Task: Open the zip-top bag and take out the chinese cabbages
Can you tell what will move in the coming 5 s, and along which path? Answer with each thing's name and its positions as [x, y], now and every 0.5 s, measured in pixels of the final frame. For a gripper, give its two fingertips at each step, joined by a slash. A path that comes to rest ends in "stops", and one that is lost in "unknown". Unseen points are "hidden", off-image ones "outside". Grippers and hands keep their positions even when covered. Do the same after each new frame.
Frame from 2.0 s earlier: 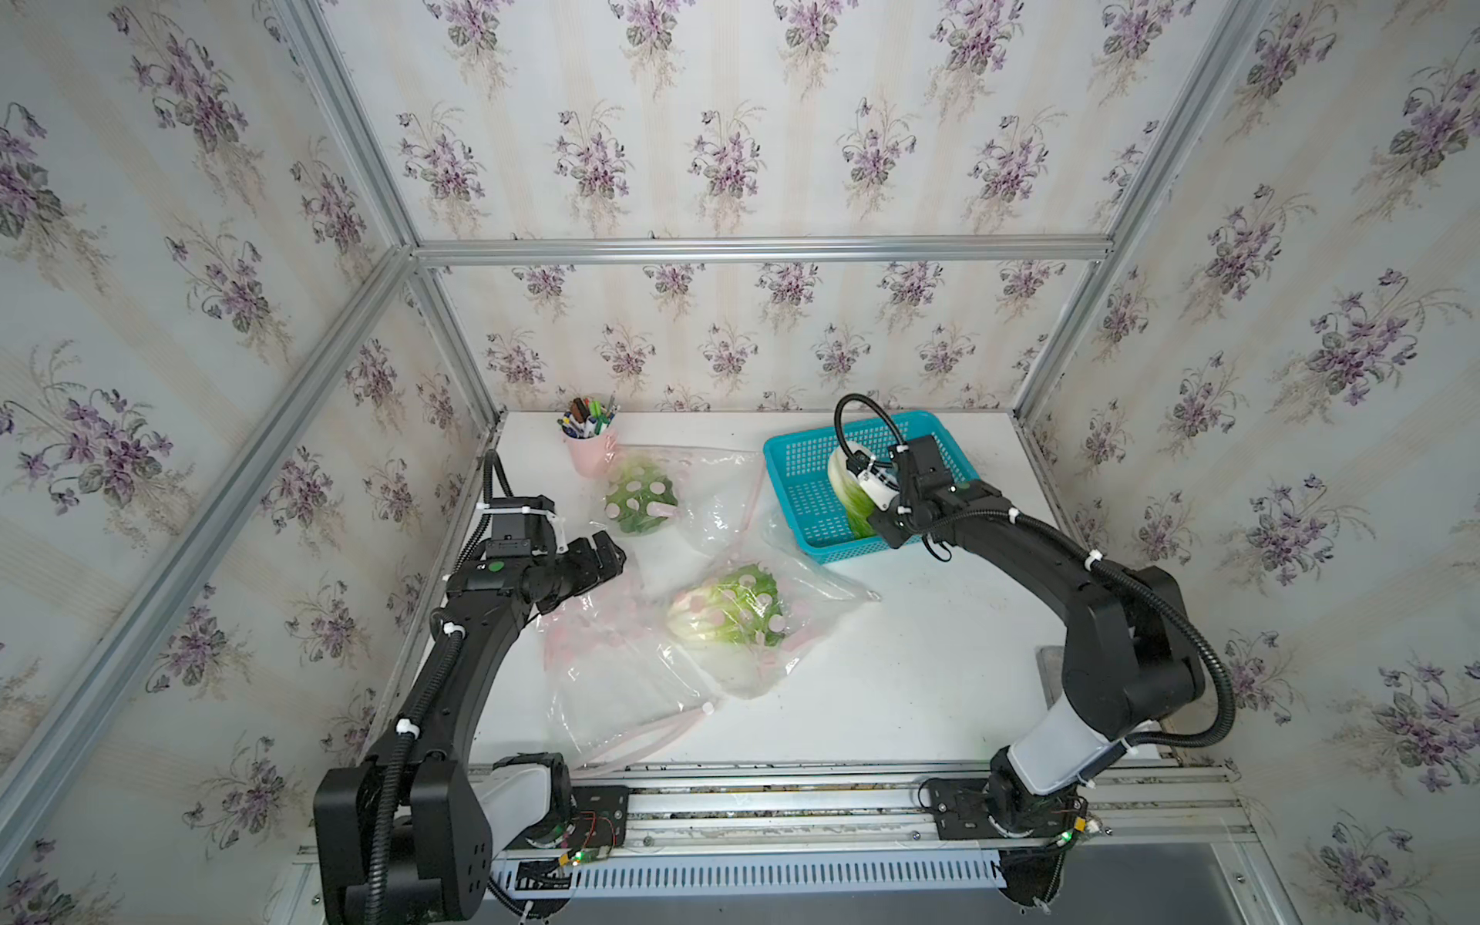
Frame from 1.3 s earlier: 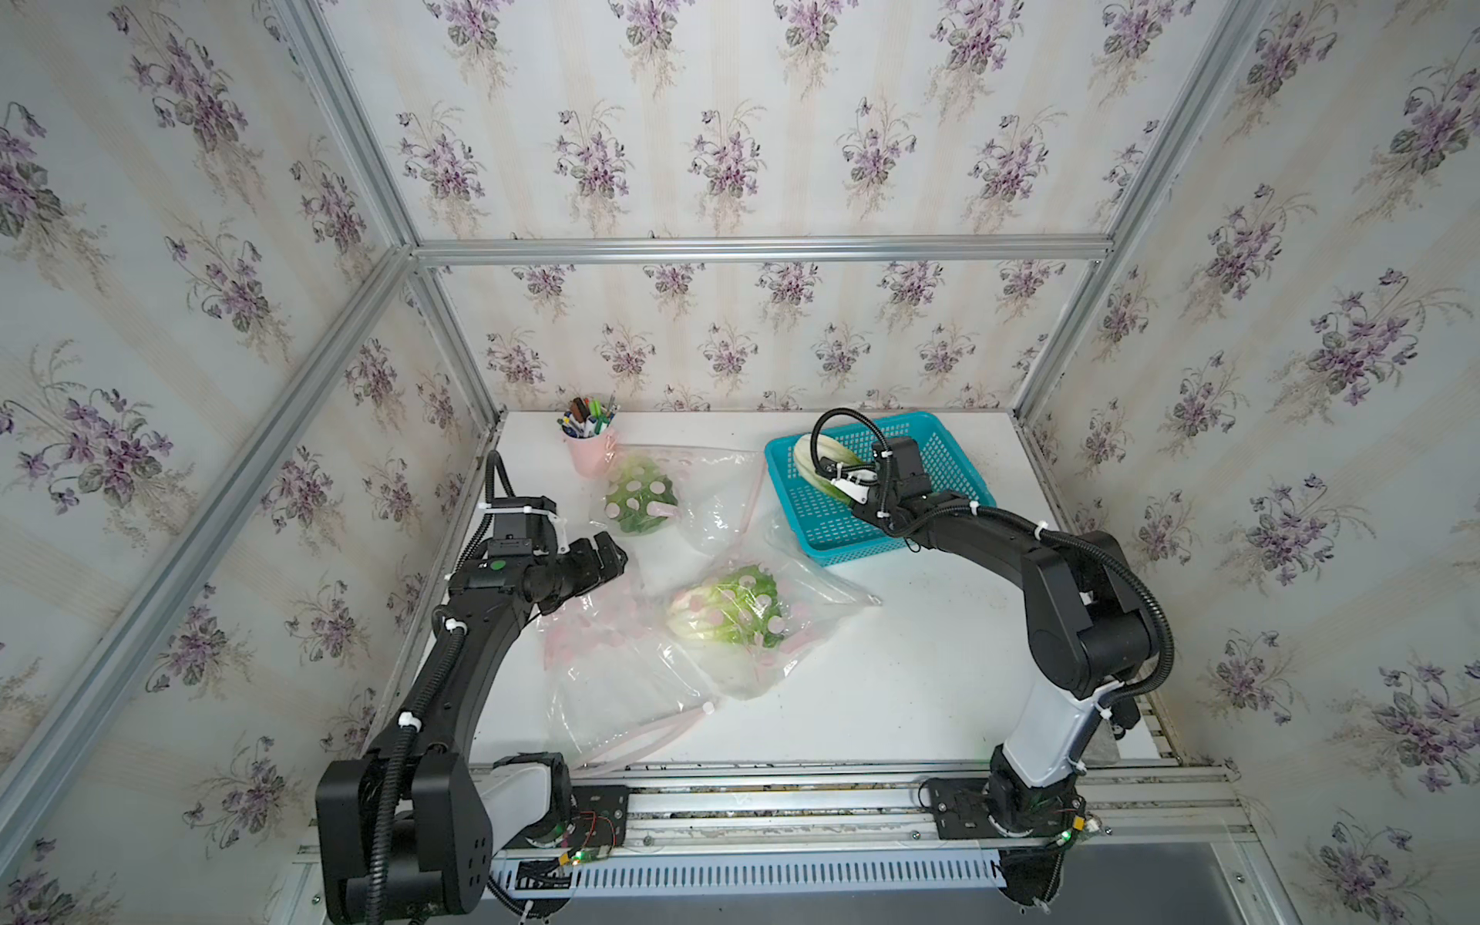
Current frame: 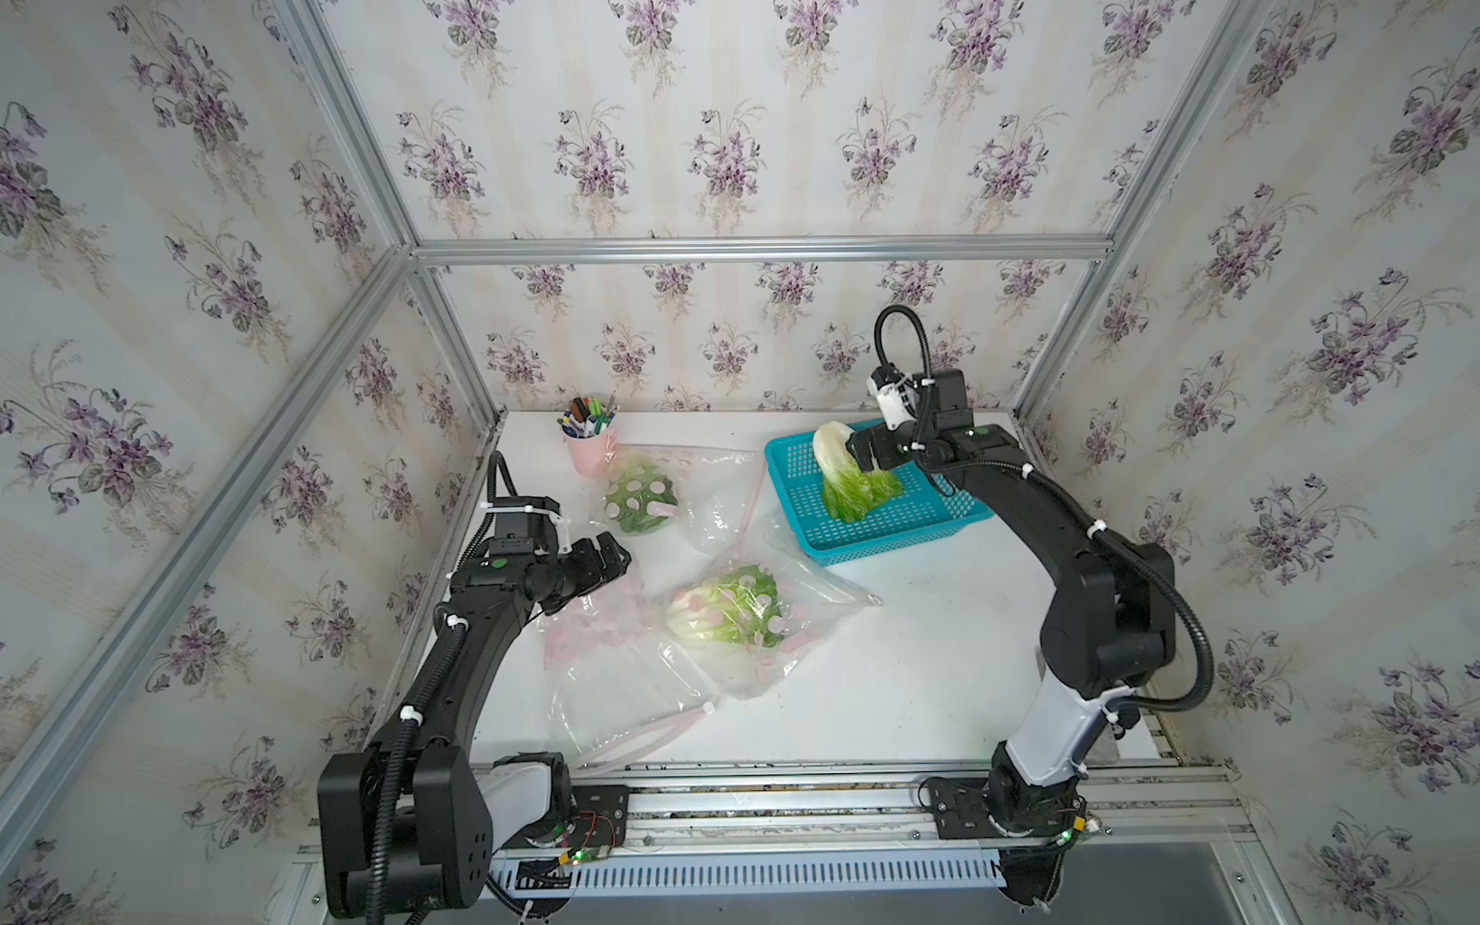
loose chinese cabbage: [851, 474] [853, 474] [851, 482] [842, 502] [844, 498] [845, 497] [846, 498] [837, 506] stops
robot's left gripper: [582, 585]/[629, 558] [583, 584]/[629, 557] [584, 583]/[630, 557] [585, 582]/[631, 556] [587, 585]/[632, 558] [589, 585]/[634, 559] [593, 585]/[639, 559] [606, 590]/[652, 565] [611, 591]/[658, 568] [656, 588]/[704, 578] [662, 603]/[699, 596]
robot's right gripper: [849, 445]/[897, 426] [833, 416]/[878, 417] [820, 441]/[840, 443] [814, 469]/[849, 471] [824, 494]/[858, 485] [841, 497]/[863, 494] [871, 458]/[887, 459] [866, 505]/[880, 504] [851, 496]/[874, 494] [879, 477]/[927, 472] [794, 524]/[815, 520]

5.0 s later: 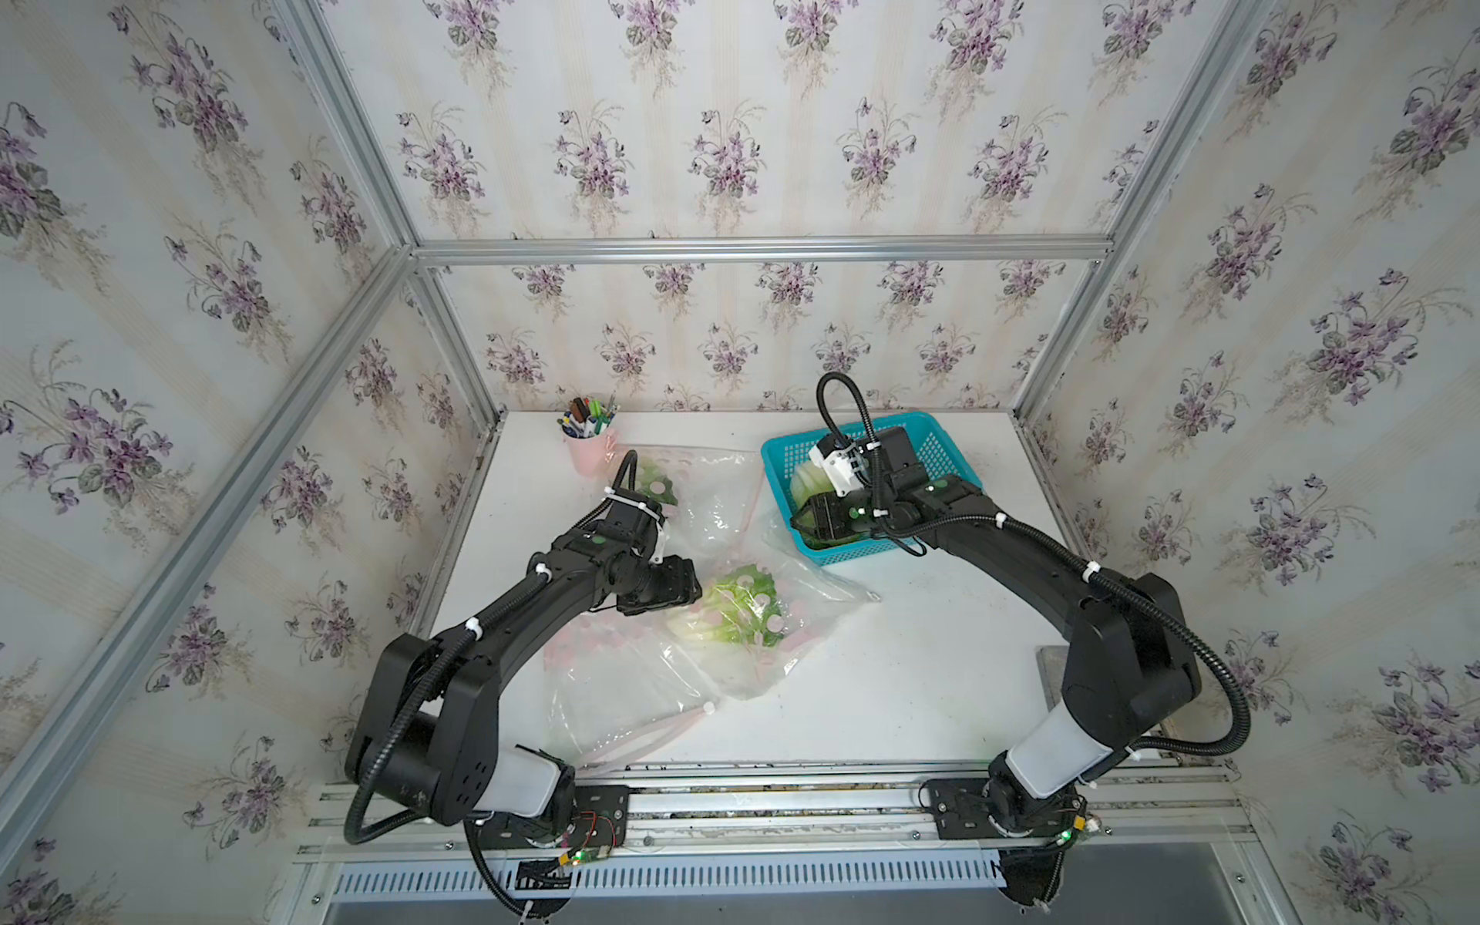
zip-top bag with chinese cabbage: [745, 610] [735, 590] [728, 583] [720, 578] [713, 576] [705, 574] [696, 571] [696, 571] [694, 570] [686, 567] [670, 562]
empty clear zip-top bag: [617, 671] [617, 671] [617, 671] [616, 669] [610, 664] [603, 658] [601, 657] [601, 657] [600, 657] [589, 656] [565, 654]
robot's left gripper: [663, 602]/[700, 594] [673, 578]/[701, 573] [654, 522]/[701, 516] [665, 539]/[720, 539] [686, 574]/[742, 578] [724, 608]/[784, 609] [766, 651]/[815, 626] [795, 620]/[818, 596] [787, 598]/[801, 581] [755, 559]/[756, 558] [692, 559]/[693, 559]
robot's right gripper: [795, 521]/[816, 517] [830, 584]/[871, 581] [864, 586]/[897, 599] [841, 614]/[862, 622] [808, 619]/[809, 619] [810, 611]/[842, 610] [869, 599]/[907, 606] [869, 598]/[906, 603] [866, 603]/[902, 605] [861, 604]/[895, 602] [792, 619]/[821, 580]

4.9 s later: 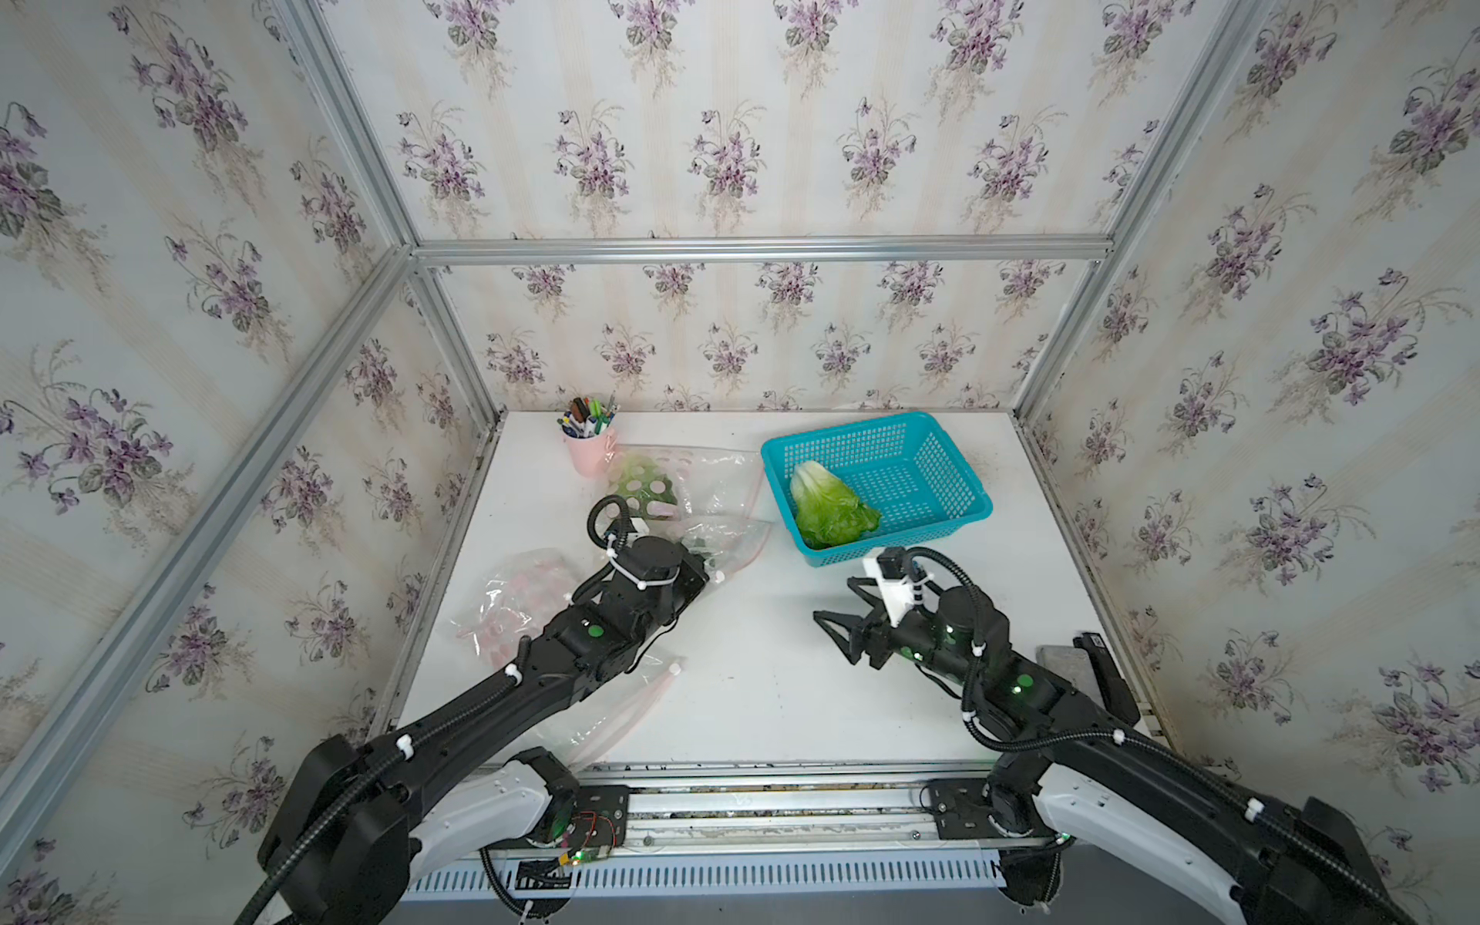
zip-top bag with chinese cabbage: [671, 562] [668, 562] [668, 562] [668, 562] [672, 553] [686, 558] [697, 564] stops
robot's left gripper: [701, 560]/[702, 558] [687, 567]/[688, 566] [686, 568]/[687, 567] [686, 568]/[688, 567] [672, 549]/[718, 529] [700, 507]/[737, 551] [731, 498]/[747, 555] [747, 548]/[750, 580] [729, 520]/[738, 573] [742, 527]/[748, 564] [747, 546]/[747, 548]
robot's right gripper: [818, 612]/[848, 583] [744, 603]/[767, 559] [712, 597]/[724, 567] [717, 570]/[718, 567] [732, 559]/[733, 557] [755, 546]/[756, 544] [759, 555]/[760, 553] stops

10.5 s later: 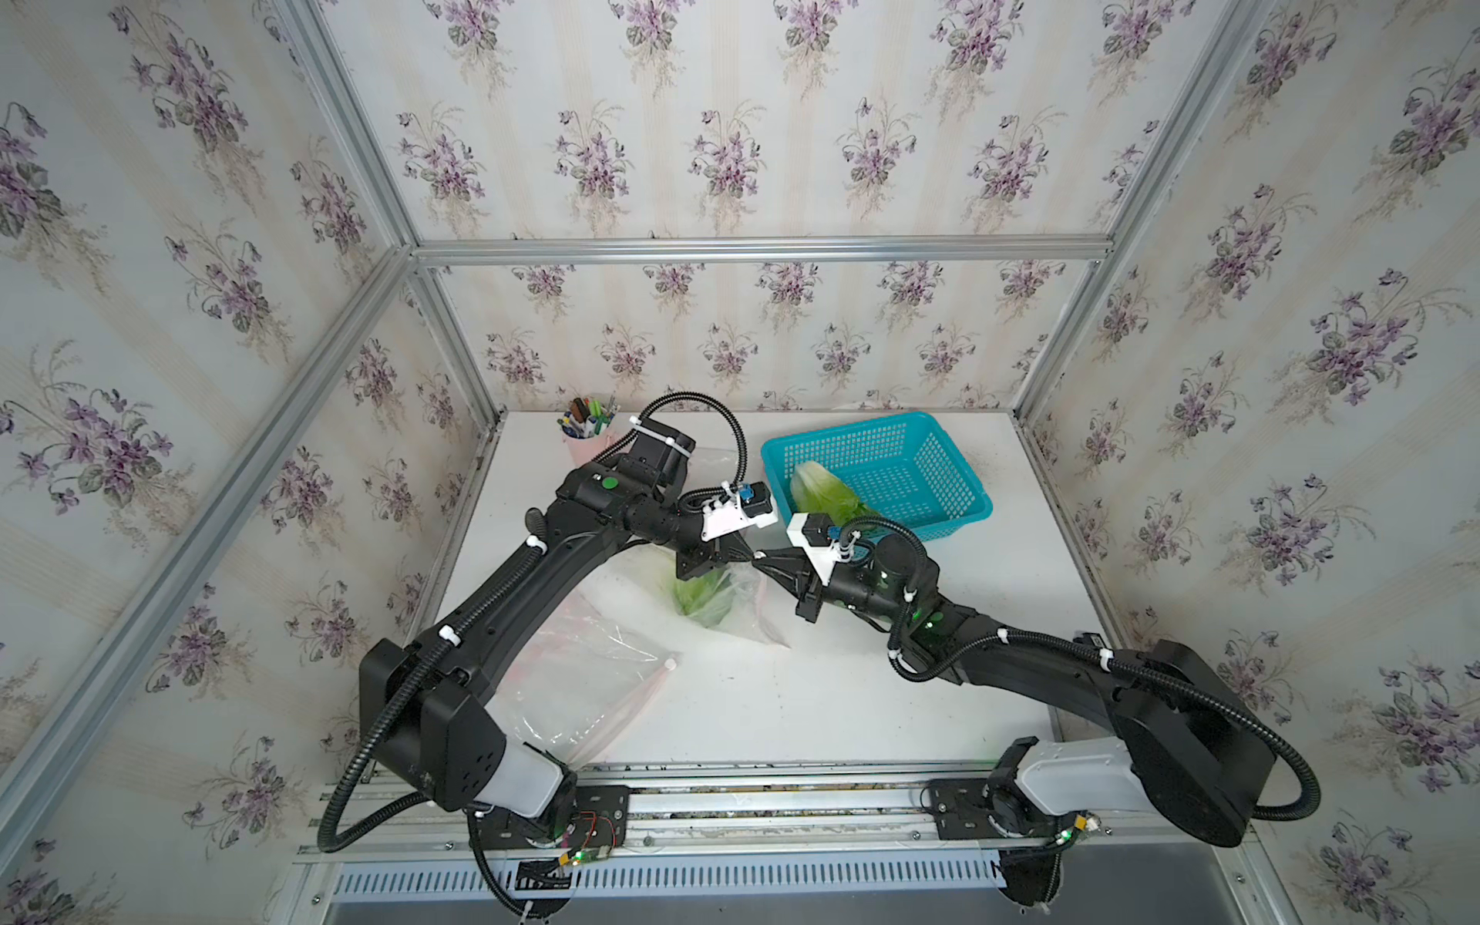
robot's left gripper: [752, 557]/[752, 558] [755, 567]/[755, 568] [752, 558]/[753, 559] [739, 542]/[740, 544] [742, 547]/[749, 587] [753, 567]/[753, 568] [751, 565]/[751, 566] [748, 557]/[748, 558] [744, 553]/[745, 554] [719, 530]/[720, 532] [698, 525]/[699, 527]
robot's right gripper: [754, 559]/[755, 557] [757, 569]/[758, 567] [758, 566]/[759, 563] [757, 571]/[758, 568] [758, 567]/[759, 565] [758, 564]/[760, 561] [758, 563]/[759, 561] [757, 560]/[758, 558] [759, 567]/[760, 564] [764, 585]/[765, 582] [778, 605]/[779, 603]

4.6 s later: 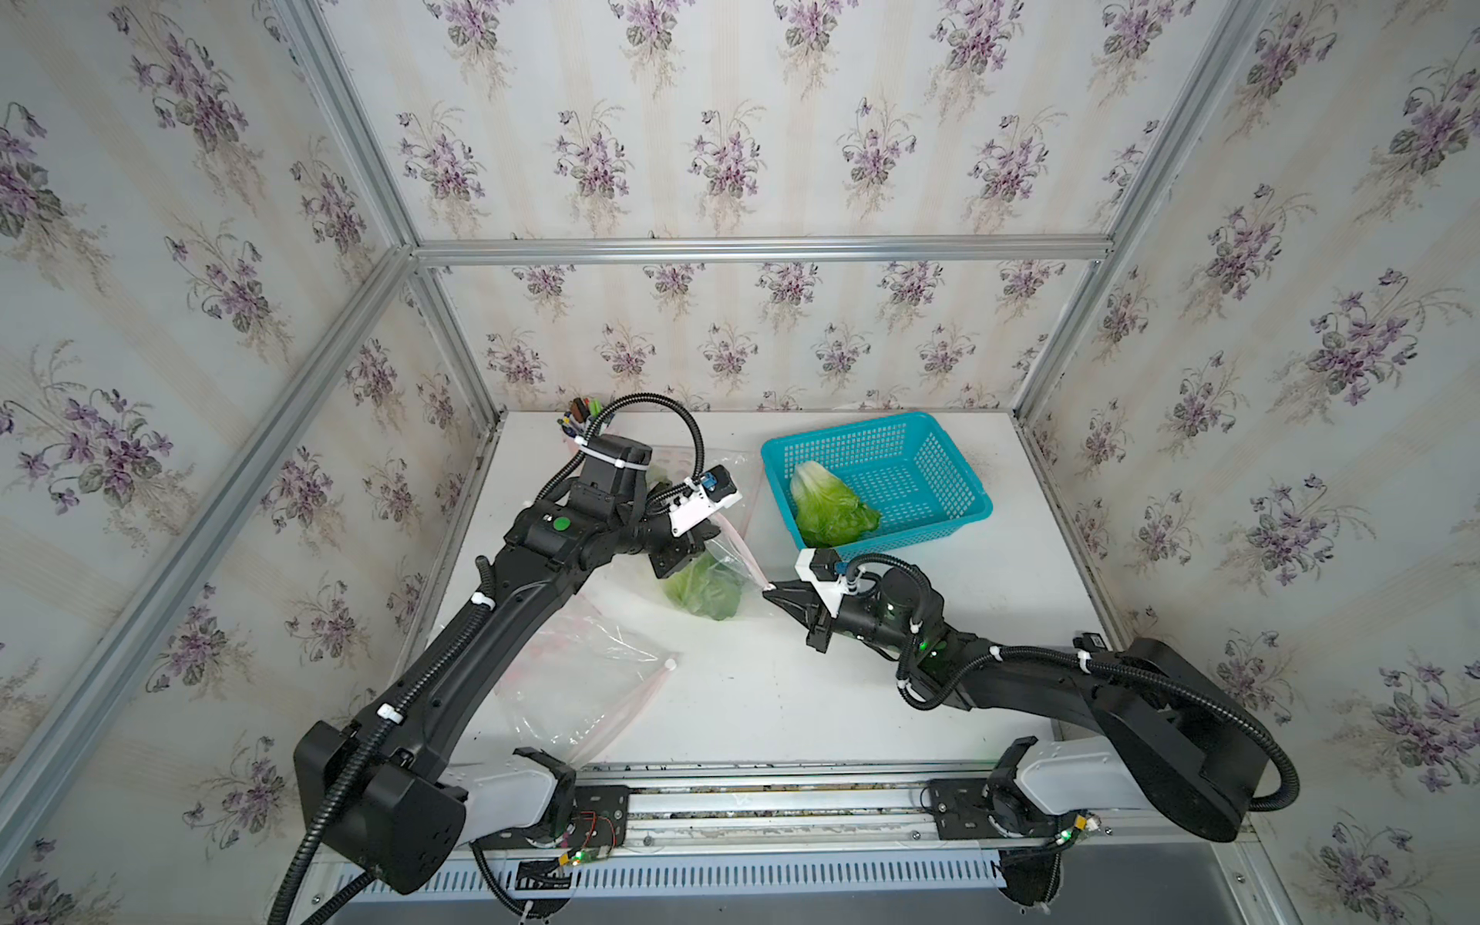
robot's right gripper: [766, 591]/[768, 588] [779, 608]/[781, 605] [787, 615]/[788, 613] [783, 637]/[804, 596] [790, 569]/[791, 568] [758, 564]/[759, 563] [746, 571]/[747, 570] [740, 574]/[740, 573] [741, 569]/[741, 568] [752, 566]/[753, 566] [754, 581]/[755, 580]

